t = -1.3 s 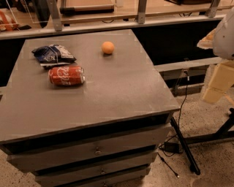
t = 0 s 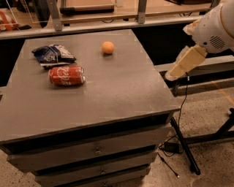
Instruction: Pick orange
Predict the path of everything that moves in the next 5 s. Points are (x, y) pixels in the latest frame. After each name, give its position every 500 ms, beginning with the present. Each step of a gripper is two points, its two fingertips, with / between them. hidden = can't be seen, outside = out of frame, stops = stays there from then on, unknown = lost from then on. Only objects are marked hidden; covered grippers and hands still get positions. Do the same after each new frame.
robot gripper: (169, 77)/(185, 30) (154, 73)/(173, 33) (140, 68)/(162, 36) (135, 69)/(157, 39) (131, 70)/(155, 42) (123, 66)/(151, 40) (119, 60)/(147, 35) (117, 59)/(140, 37) (113, 58)/(134, 37) (107, 57)/(128, 36) (102, 57)/(122, 36)

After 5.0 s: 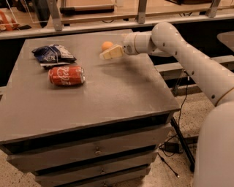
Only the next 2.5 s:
orange: (108, 48) (108, 47) (108, 47) (110, 45) (112, 42) (114, 39)
robot gripper: (102, 57)/(122, 36) (100, 54)/(116, 36) (101, 50)/(108, 41) (104, 49)/(109, 40) (107, 46)/(111, 36) (109, 43)/(113, 32)

